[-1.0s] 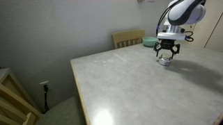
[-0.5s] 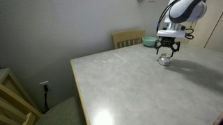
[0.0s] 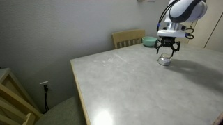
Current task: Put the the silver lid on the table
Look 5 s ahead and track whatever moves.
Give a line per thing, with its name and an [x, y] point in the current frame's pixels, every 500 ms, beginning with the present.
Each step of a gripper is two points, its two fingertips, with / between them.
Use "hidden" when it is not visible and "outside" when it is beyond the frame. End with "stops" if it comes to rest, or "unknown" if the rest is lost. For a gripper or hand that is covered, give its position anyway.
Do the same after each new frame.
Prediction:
silver lid: [166, 56] [166, 56] [166, 56] [166, 56] [166, 56] [165, 56] [164, 56] [163, 55] [164, 51] [168, 45] [171, 43]
black robot gripper: [157, 54]/[172, 57] [157, 54]/[172, 57] [158, 54]/[172, 57] [158, 54]/[173, 57] [159, 55]/[172, 58] [159, 56]/[170, 58] [159, 56]/[170, 58] [158, 55]/[169, 57] [159, 51]/[170, 53] [162, 45]/[173, 47] [165, 42]/[175, 45]

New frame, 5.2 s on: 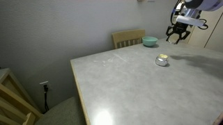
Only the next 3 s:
silver lid: [172, 42] [168, 48] [165, 53] [162, 53] stops
black robot gripper: [167, 41]/[176, 44] [163, 48]/[173, 51] [160, 52]/[168, 55] [158, 51]/[167, 55] [154, 50]/[165, 53] [152, 45]/[164, 49] [152, 42]/[163, 46]

